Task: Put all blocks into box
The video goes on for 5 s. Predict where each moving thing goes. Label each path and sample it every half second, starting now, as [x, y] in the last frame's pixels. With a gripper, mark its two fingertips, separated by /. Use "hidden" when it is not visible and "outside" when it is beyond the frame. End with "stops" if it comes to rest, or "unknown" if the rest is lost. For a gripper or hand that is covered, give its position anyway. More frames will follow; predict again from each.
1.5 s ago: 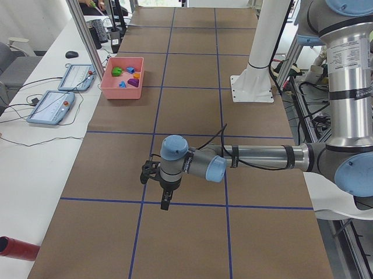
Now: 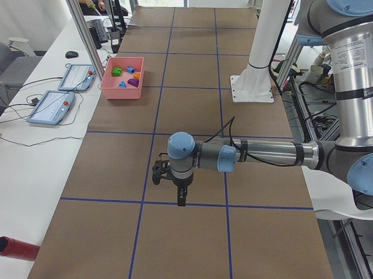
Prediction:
robot's left gripper: [182, 203]/[184, 183] [180, 201]/[184, 181] [175, 206]/[179, 185] [166, 210]/[170, 188] [166, 197]/[168, 176] stops

